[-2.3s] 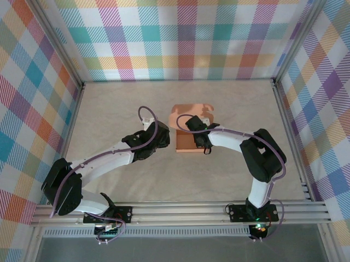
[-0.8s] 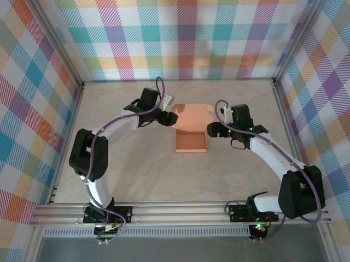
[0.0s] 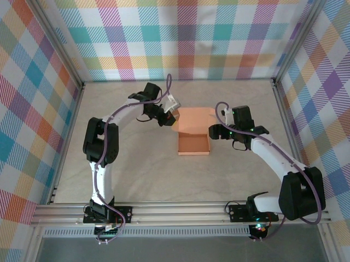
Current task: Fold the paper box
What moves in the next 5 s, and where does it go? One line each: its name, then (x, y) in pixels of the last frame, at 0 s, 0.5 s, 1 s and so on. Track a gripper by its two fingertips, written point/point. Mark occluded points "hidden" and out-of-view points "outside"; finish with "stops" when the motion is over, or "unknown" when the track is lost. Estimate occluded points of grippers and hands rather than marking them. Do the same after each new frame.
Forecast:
salmon-pink paper box: (194, 130) (192, 136) (190, 139) (189, 140) (188, 141) (187, 142) (187, 141) (187, 141) (187, 139) (187, 136) (189, 133)
robot's left gripper: (176, 122)/(176, 122) (173, 129)/(173, 129) (173, 130)/(173, 130) (171, 130)/(171, 130) (171, 132)/(171, 132) (171, 132)/(171, 132) (170, 132)/(170, 132) (171, 132)/(171, 132) (171, 132)/(171, 132) (171, 130)/(171, 130) (174, 122)/(174, 122)
robot's right gripper: (211, 131)/(226, 129) (211, 126)/(221, 121) (210, 129)/(214, 123) (210, 131)/(212, 127) (209, 131)/(211, 128) (208, 132)/(210, 129) (207, 133)/(208, 129) (208, 133)/(209, 130) (209, 134)/(209, 134) (208, 133)/(208, 133) (208, 126)/(208, 126)

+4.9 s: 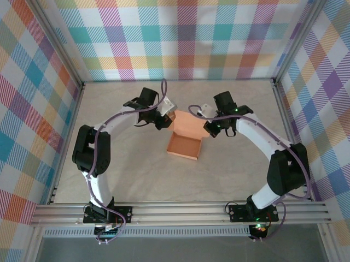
salmon-pink paper box: (187, 134) (193, 128) (195, 128) (195, 130) (196, 132) (195, 133) (195, 134) (196, 135) (197, 135) stops
robot's left gripper: (172, 123)/(172, 123) (178, 119)/(178, 119) (181, 120)/(181, 120) (181, 121)/(181, 121) (182, 124)/(183, 124) (182, 125)/(182, 125) (180, 126)/(180, 126) (182, 127)/(182, 127) stops
robot's right gripper: (206, 127)/(206, 127) (210, 122)/(210, 122) (211, 121)/(211, 121) (210, 124)/(210, 124) (211, 127)/(211, 127) (211, 127)/(211, 127) (209, 128)/(209, 128) (204, 128)/(211, 128) (202, 129)/(214, 129) (212, 127)/(226, 127) (213, 116)/(222, 123)

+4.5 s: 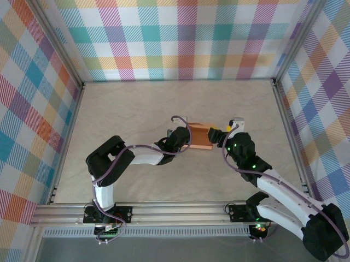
robot's left gripper: (183, 127)/(183, 127) (184, 127)/(184, 127) (184, 127)/(184, 127) (184, 127)/(184, 127) (184, 127)/(184, 128) (183, 129)/(187, 130) (177, 135)/(191, 140) (168, 136)/(186, 144) (154, 108)/(173, 108) (173, 121)/(188, 122) (176, 133)/(185, 133)
robot's right gripper: (212, 127)/(227, 127) (212, 116)/(222, 123) (210, 122)/(216, 128) (209, 122)/(215, 130) (210, 124)/(214, 130) (210, 126)/(216, 134) (210, 126)/(216, 134) (211, 128)/(217, 135) (211, 127)/(218, 134) (209, 131)/(217, 138) (210, 133)/(218, 140)

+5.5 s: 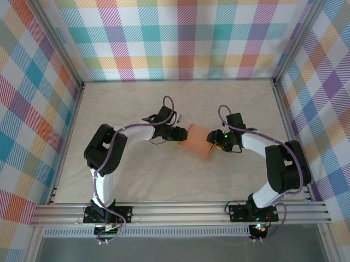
salmon-pink paper box: (197, 142) (199, 141) (199, 141) (198, 141) (196, 141) (196, 139) (195, 138) (196, 134) (197, 128) (198, 126) (198, 124)
robot's left gripper: (179, 137)/(186, 137) (179, 137)/(189, 137) (183, 130)/(190, 129) (182, 131)/(187, 130) (179, 130)/(184, 129) (178, 132)/(182, 131) (178, 132)/(182, 131) (169, 132)/(180, 129) (171, 125)/(180, 117) (162, 119)/(179, 127) (176, 126)/(186, 141)
robot's right gripper: (208, 140)/(216, 145) (208, 138)/(217, 142) (209, 132)/(224, 139) (207, 136)/(217, 144) (206, 135)/(215, 144) (205, 134)/(210, 141) (204, 132)/(208, 137) (205, 130)/(208, 134) (206, 123)/(209, 128) (210, 121)/(211, 126) (211, 119)/(212, 125)

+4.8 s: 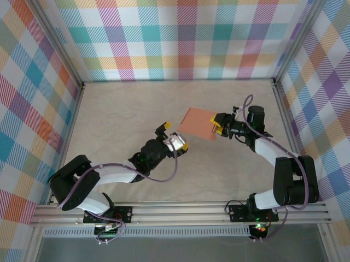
salmon-pink paper box: (199, 124) (198, 124) (199, 126) (199, 125) (199, 125) (197, 125) (195, 133) (186, 148) (186, 153) stops
robot's left gripper: (172, 125)/(185, 141) (178, 122)/(186, 135) (180, 121)/(185, 130) (181, 122)/(185, 128) (182, 123)/(185, 128) (181, 125)/(183, 131) (176, 132)/(178, 139) (166, 146)/(167, 154) (167, 151)/(168, 159) (168, 151)/(170, 158) (169, 151)/(171, 157)
robot's right gripper: (211, 119)/(212, 125) (211, 120)/(211, 125) (210, 121)/(211, 127) (210, 121)/(211, 126) (211, 121)/(212, 126) (211, 118)/(213, 129) (213, 121)/(220, 130) (207, 132)/(220, 128) (200, 146)/(203, 141) (201, 145)/(201, 145) (201, 143)/(201, 143)

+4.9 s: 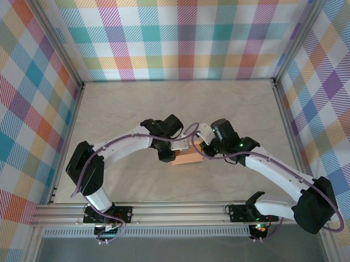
robot's left gripper: (169, 151)/(171, 158) (172, 151)/(174, 157) (175, 150)/(178, 158) (175, 150)/(179, 158) (173, 143)/(181, 160) (169, 138)/(179, 151) (166, 138)/(172, 143) (169, 140)/(172, 143) (172, 142)/(172, 142) (173, 139)/(173, 139) (174, 137)/(174, 137)

